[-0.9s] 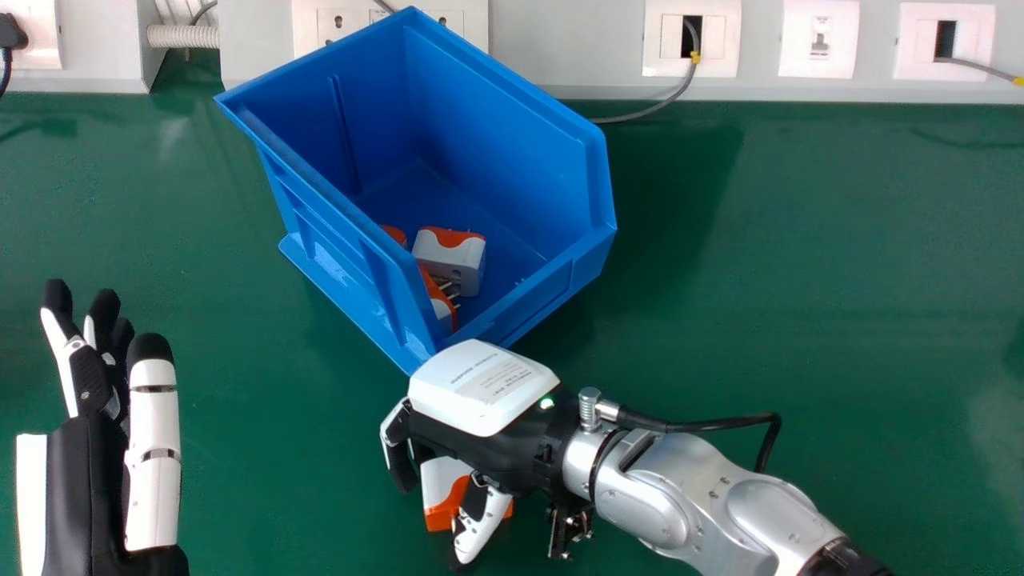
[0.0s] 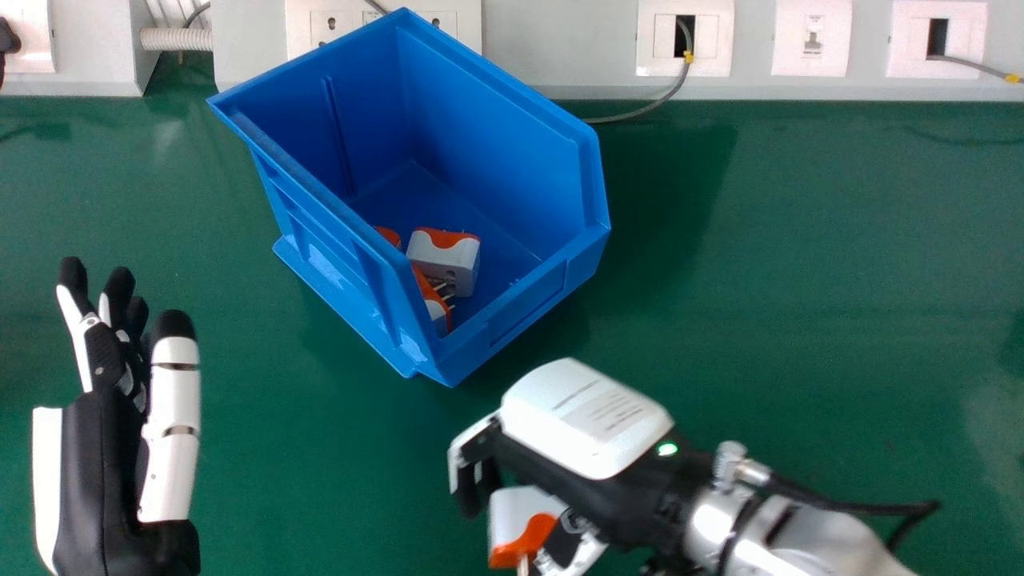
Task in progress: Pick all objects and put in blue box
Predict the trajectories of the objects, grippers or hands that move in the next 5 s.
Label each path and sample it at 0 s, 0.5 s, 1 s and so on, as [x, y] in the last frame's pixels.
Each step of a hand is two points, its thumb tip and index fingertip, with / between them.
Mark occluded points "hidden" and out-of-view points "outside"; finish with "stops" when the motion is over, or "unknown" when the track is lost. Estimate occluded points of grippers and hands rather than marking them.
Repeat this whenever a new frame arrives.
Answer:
white and orange plug adapter: [528, 528] [491, 404] [454, 279] [406, 190] [394, 173] [410, 172] [420, 179] [427, 187] [446, 208] [470, 213] [480, 201]
blue plastic bin: [419, 197] [420, 195] [422, 193] [416, 181] [410, 162] stops
white and orange plug adapter: [443, 261] [444, 260] [446, 258] [442, 250] [436, 232] [433, 226] [432, 226] [432, 226] [431, 218] [434, 188] [434, 177]
white and orange plug adapter: [421, 306] [422, 304] [423, 302] [417, 289] [405, 269] [401, 263] stops
white and orange plug adapter: [376, 254] [377, 253] [378, 251] [374, 237] [366, 216] [362, 209] stops
left robot hand: [174, 317]/[72, 264] [179, 324]/[78, 273] [183, 332]/[83, 281] [186, 336]/[87, 286] [183, 345]/[85, 295] [184, 340]/[85, 287] [187, 342]/[88, 291] [191, 348]/[91, 298] [195, 346]/[95, 295] [201, 337]/[101, 282] [208, 325]/[105, 271]
right robot hand: [531, 574]/[469, 509] [484, 463]/[432, 381] [438, 350]/[396, 253] [388, 265]/[349, 161] [376, 242]/[335, 149] [394, 238]/[352, 148] [408, 240]/[370, 155] [419, 242]/[386, 163] [406, 238]/[369, 120] [398, 229]/[338, 46] [417, 186]/[351, 6]

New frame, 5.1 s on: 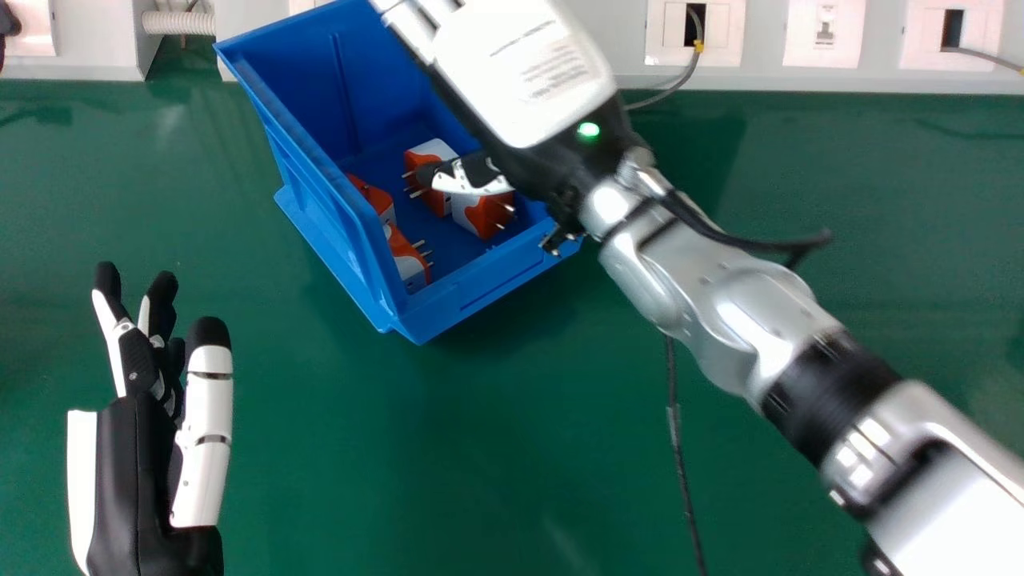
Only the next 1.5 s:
left robot hand: [210, 323]/[106, 269] [216, 328]/[112, 272] [203, 317]/[114, 256] [192, 309]/[115, 243]
right robot hand: [421, 176]/[355, 0] [531, 280]/[594, 40] [688, 291]/[728, 140] [813, 299]/[835, 221]

